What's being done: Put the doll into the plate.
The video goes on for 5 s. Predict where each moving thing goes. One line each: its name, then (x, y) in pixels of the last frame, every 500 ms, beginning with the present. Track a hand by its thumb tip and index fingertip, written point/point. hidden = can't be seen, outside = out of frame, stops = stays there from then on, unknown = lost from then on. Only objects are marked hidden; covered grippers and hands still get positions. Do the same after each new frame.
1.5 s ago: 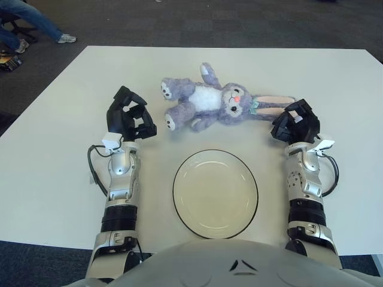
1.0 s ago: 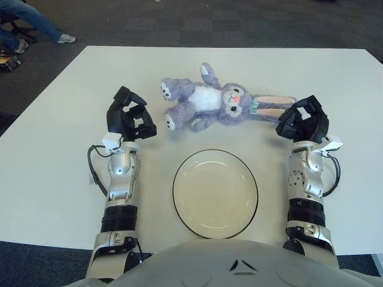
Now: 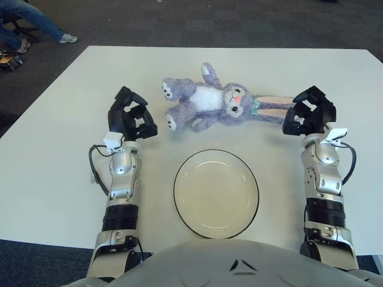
purple plush rabbit doll: (220, 102) (222, 103) (223, 103) (224, 103) (225, 103) (226, 103) (226, 103) (226, 102) (228, 103) (228, 103) (226, 100)
left robot hand: (145, 109)/(147, 104) (146, 109)/(149, 104) (148, 108)/(151, 104) (150, 108)/(153, 103) stops
right robot hand: (291, 108)/(293, 101) (287, 103)/(291, 94) (283, 98)/(288, 87) (279, 93)/(285, 81) (272, 93)/(279, 72) (263, 99)/(265, 62) (257, 108)/(253, 62) (251, 115)/(242, 65) (246, 120)/(235, 73) (242, 121)/(229, 78) (239, 122)/(226, 81)

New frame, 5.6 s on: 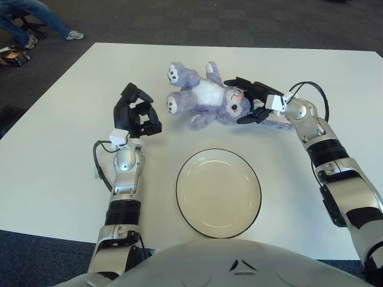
purple plush rabbit doll: (223, 99) (221, 101) (221, 102) (221, 102) (221, 102) (221, 102) (221, 102) (221, 100) (220, 99) (213, 99) (197, 93)
right robot hand: (236, 121)/(224, 83) (238, 120)/(224, 80) (253, 102)/(245, 57) (256, 97)/(253, 48) (253, 102)/(247, 55) (248, 113)/(238, 69) (244, 121)/(233, 83) (240, 120)/(230, 83) (236, 119)/(227, 82) (229, 117)/(221, 77) (214, 117)/(209, 76)

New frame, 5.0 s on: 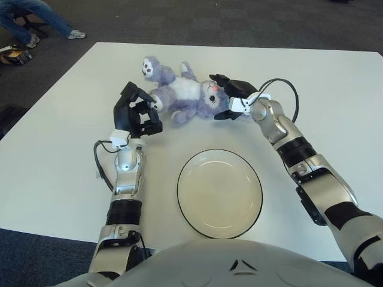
purple plush rabbit doll: (197, 93) (195, 92) (196, 91) (198, 91) (200, 91) (202, 91) (209, 97) (223, 100) (226, 104) (226, 107) (226, 109)
right robot hand: (214, 117)/(209, 76) (212, 120)/(209, 77) (213, 121)/(210, 78) (218, 121)/(215, 83) (224, 119)/(222, 89) (230, 118)/(230, 95) (241, 120)/(243, 104) (255, 120)/(257, 105) (259, 117)/(260, 105) (260, 114)/(262, 96) (261, 112)/(263, 87)

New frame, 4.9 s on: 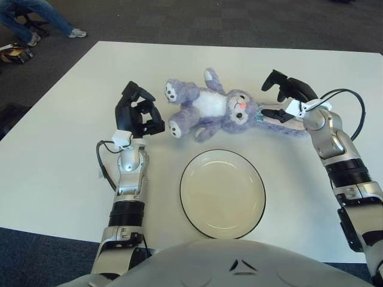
right robot hand: (261, 112)/(263, 90) (262, 111)/(263, 77) (261, 114)/(261, 74) (255, 117)/(252, 77) (249, 120)/(243, 81) (243, 122)/(235, 83) (240, 120)/(231, 80) (237, 117)/(228, 77) (235, 110)/(234, 68) (234, 106)/(240, 58) (233, 108)/(239, 60)

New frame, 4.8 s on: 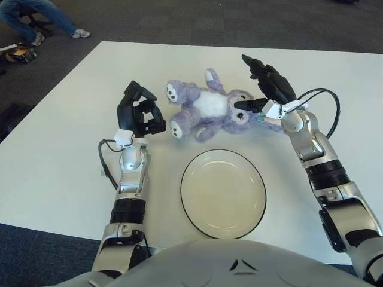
purple plush rabbit doll: (226, 109) (226, 109) (224, 113) (222, 113) (222, 112) (220, 111) (217, 109) (217, 109) (219, 108) (221, 106) (223, 105)
right robot hand: (234, 105)/(242, 56) (232, 112)/(234, 66) (233, 123)/(225, 78) (234, 126)/(221, 85) (234, 126)/(221, 85) (233, 124)/(225, 83) (233, 121)/(231, 78) (232, 121)/(231, 77) (229, 123)/(227, 81) (226, 125)/(222, 86) (222, 128)/(217, 91)

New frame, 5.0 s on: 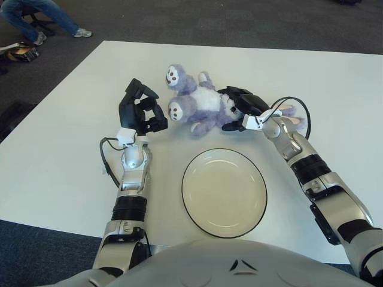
purple plush rabbit doll: (223, 105) (223, 102) (222, 102) (222, 101) (224, 100) (227, 101) (230, 100) (241, 95) (250, 86) (251, 76) (253, 68)
left robot hand: (157, 104)/(159, 97) (157, 104)/(159, 97) (157, 104)/(159, 97) (158, 104)/(160, 97) (159, 104)/(160, 97) (166, 108)/(168, 101) (173, 114)/(174, 107) (173, 117)/(174, 111) (172, 118)/(172, 112) stops
right robot hand: (222, 128)/(217, 91) (221, 124)/(218, 90) (220, 122)/(218, 90) (220, 120)/(219, 90) (222, 119)/(222, 90) (226, 119)/(225, 91) (228, 119)/(228, 90) (239, 114)/(242, 86) (248, 108)/(255, 79) (253, 102)/(261, 72) (257, 99)/(265, 68)

